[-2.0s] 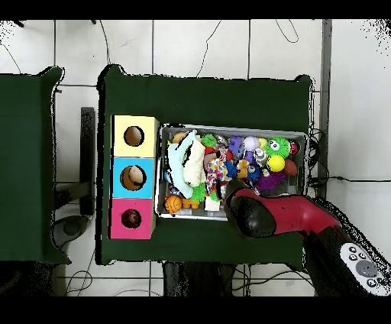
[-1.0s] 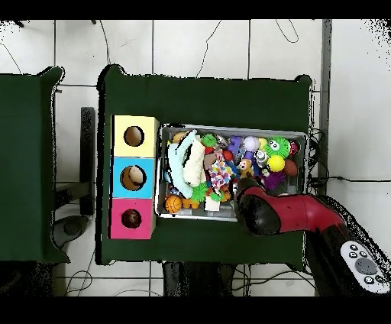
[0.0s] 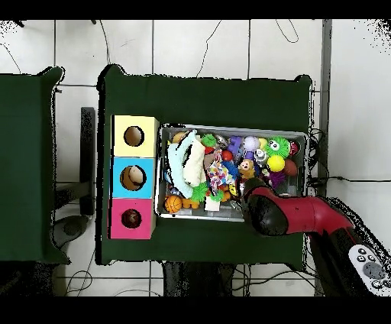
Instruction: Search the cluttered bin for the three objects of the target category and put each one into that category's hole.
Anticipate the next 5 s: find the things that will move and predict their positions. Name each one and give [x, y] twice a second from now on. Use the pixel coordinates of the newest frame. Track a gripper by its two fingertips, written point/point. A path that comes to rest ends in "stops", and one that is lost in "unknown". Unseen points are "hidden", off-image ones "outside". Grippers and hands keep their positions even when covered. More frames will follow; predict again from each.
small plush monkey: [247, 169] [247, 169] [247, 169] [242, 169] [242, 169] [246, 170] [255, 171] [262, 171] [261, 169] [259, 165] [255, 163]
gripper: [243, 174]/[255, 172] [251, 171]/[263, 170] [244, 166]/[256, 164] [234, 167]/[246, 165] [235, 169]/[247, 167] [245, 171]/[257, 169] [262, 173]/[262, 173] [267, 173]/[267, 173] [265, 170]/[265, 170] [263, 168]/[263, 168] [259, 164]/[259, 164]

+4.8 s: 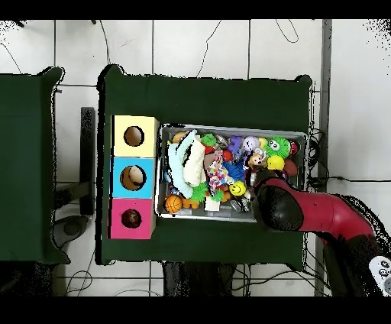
small plush monkey: [256, 163] [252, 162] [236, 161] [218, 158] [211, 155] [195, 157] [180, 163] [178, 182] [172, 199] [158, 207] [154, 208]
gripper: [260, 165]/[260, 165] [256, 164]/[256, 164] [242, 162]/[242, 162] [222, 159]/[222, 159] [216, 157]/[216, 157] [201, 159]/[201, 159] [185, 165]/[185, 165] [183, 185]/[183, 185] [176, 203]/[176, 203] [160, 210]/[160, 210] [157, 212]/[157, 212]

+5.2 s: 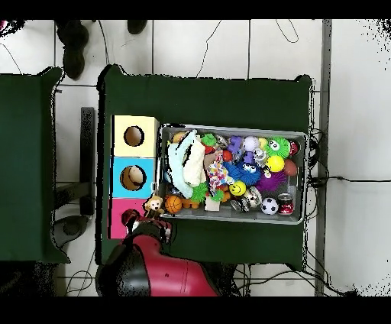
small plush monkey: [154, 207] [147, 208] [140, 212] [141, 210] [141, 204] [139, 205] [135, 205] [131, 208] [129, 213] [132, 215] [136, 216]
gripper: [158, 211]/[158, 211] [152, 211]/[152, 211] [143, 214]/[143, 214] [144, 212]/[144, 212] [145, 206]/[145, 206] [143, 206]/[143, 206] [138, 207]/[138, 207] [133, 211]/[133, 211] [132, 215]/[132, 215] [135, 218]/[135, 218] [140, 219]/[140, 219]

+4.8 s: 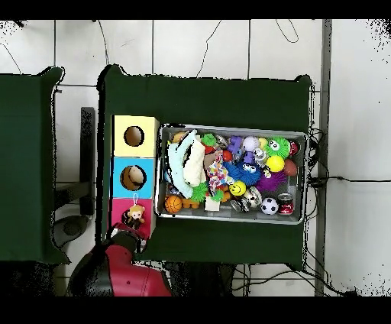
gripper: [140, 219]/[140, 219] [140, 218]/[140, 218] [139, 219]/[139, 219] [139, 219]/[139, 219] [133, 222]/[133, 222] [132, 222]/[132, 222] [132, 222]/[132, 222] [133, 222]/[133, 222] [133, 222]/[133, 222] [127, 218]/[136, 222] [128, 219]/[137, 222]

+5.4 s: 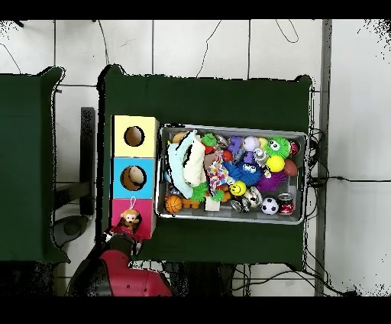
gripper: [128, 219]/[137, 222] [136, 223]/[136, 223] [137, 223]/[137, 223] [138, 224]/[138, 224] [134, 223]/[145, 229] [135, 223]/[146, 229] [133, 221]/[145, 227] [133, 214]/[145, 220] [137, 208]/[149, 214] [144, 206]/[155, 212] [148, 205]/[159, 211]

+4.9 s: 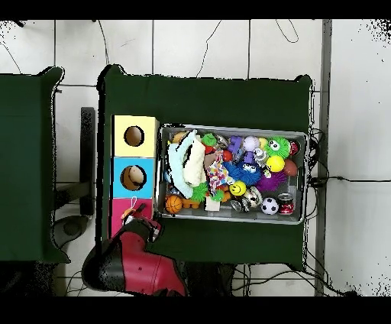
gripper: [148, 205]/[160, 211] [148, 206]/[159, 211] [145, 211]/[157, 217] [142, 208]/[153, 214] [132, 211]/[144, 216] [128, 216]/[140, 221] [127, 217]/[139, 222] [130, 220]/[142, 225] [145, 220]/[157, 226] [173, 215]/[184, 221] [190, 209]/[202, 215]

